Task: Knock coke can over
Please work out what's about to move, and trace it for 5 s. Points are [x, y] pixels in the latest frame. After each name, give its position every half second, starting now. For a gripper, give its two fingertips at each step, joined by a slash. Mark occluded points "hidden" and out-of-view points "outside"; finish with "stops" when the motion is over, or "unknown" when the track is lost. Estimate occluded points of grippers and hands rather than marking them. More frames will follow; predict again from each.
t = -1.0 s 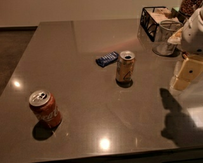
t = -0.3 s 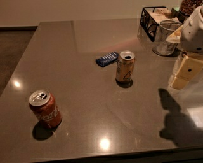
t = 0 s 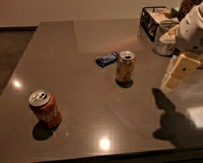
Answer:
red Coca-Cola can: [46, 109] [46, 109] [46, 109] [46, 109] [46, 109] [46, 109] [46, 109] [46, 109] [46, 109] [57, 95] [67, 87]
robot gripper: [165, 89]/[160, 39] [141, 94]/[136, 42] [114, 105]/[111, 49] [85, 118]/[84, 58] [58, 132]/[60, 67] [45, 136]/[49, 72] [39, 138]/[43, 76] [36, 131]/[40, 85] [35, 119]/[39, 93] [48, 104]/[50, 80] [60, 97]/[60, 75]

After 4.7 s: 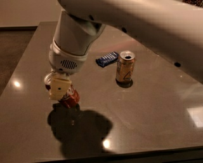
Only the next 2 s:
red Coca-Cola can: [62, 89] [70, 85] [73, 84] [74, 84] [75, 84]
robot gripper: [53, 99]/[55, 76] [63, 96]/[62, 74] [68, 96]/[66, 74] [69, 97]/[67, 75] [70, 97]/[68, 76]

